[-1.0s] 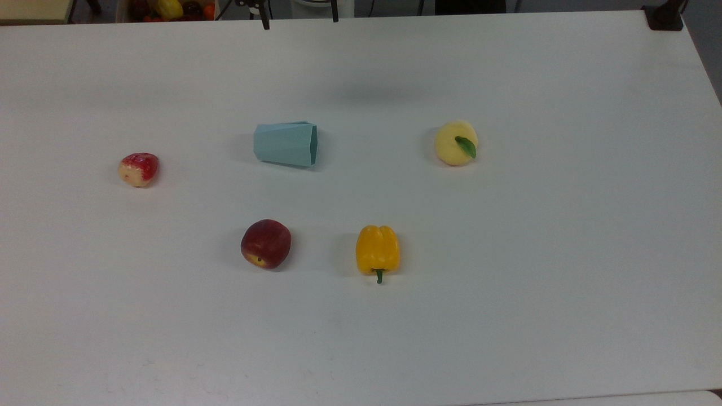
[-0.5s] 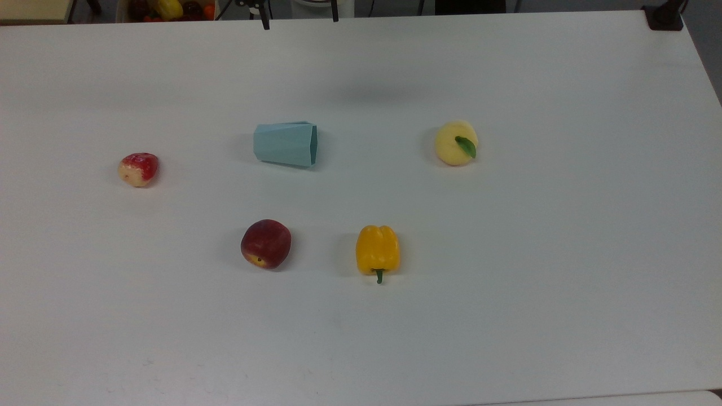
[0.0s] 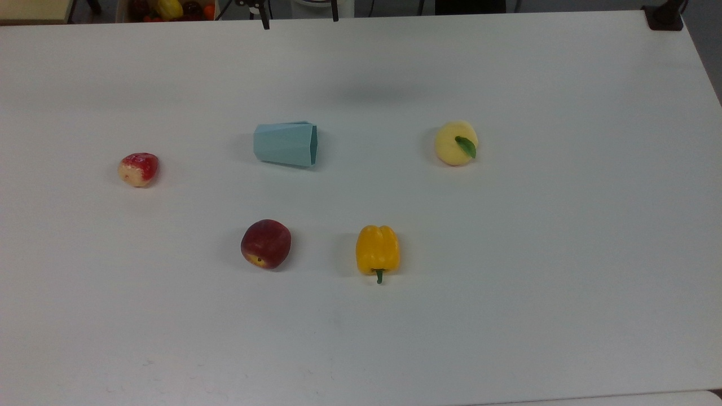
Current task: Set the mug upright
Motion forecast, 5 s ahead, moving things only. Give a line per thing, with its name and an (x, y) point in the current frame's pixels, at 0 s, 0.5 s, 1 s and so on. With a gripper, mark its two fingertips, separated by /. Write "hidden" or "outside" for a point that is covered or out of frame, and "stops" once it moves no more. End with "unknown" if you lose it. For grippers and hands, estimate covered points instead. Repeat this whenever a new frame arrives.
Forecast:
light blue hexagonal mug: (287, 144) (287, 144) (287, 144) (287, 144) (287, 144) (287, 144) (286, 144) (279, 142) (288, 134) (308, 116) (296, 120)
gripper: (270, 24)/(332, 17) (271, 24)/(333, 19) (302, 38)/(361, 51) (317, 84)/(367, 106) (311, 107)/(355, 131) (302, 123)/(343, 144) (262, 121)/(301, 144) (260, 126)/(282, 138) (266, 126)/(270, 128) (285, 118)/(289, 118) (276, 131)/(280, 131)

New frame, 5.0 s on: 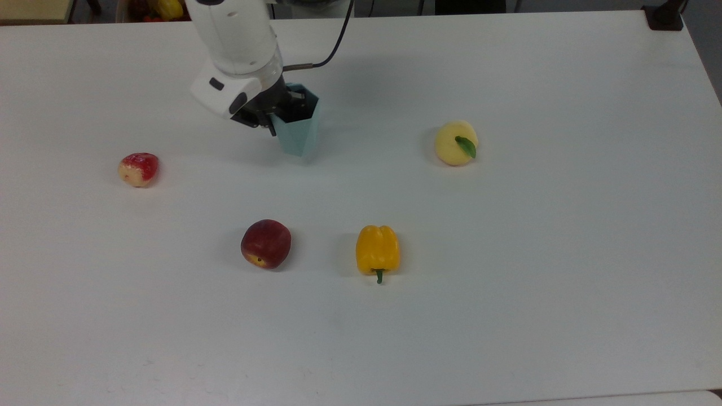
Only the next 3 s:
light blue hexagonal mug: (296, 120) (289, 138) stops
gripper: (276, 131)/(280, 131) (269, 150)/(273, 150) (254, 152)/(288, 146) (264, 126)/(318, 119) (304, 39)/(365, 37) outside (258, 7)/(323, 3)

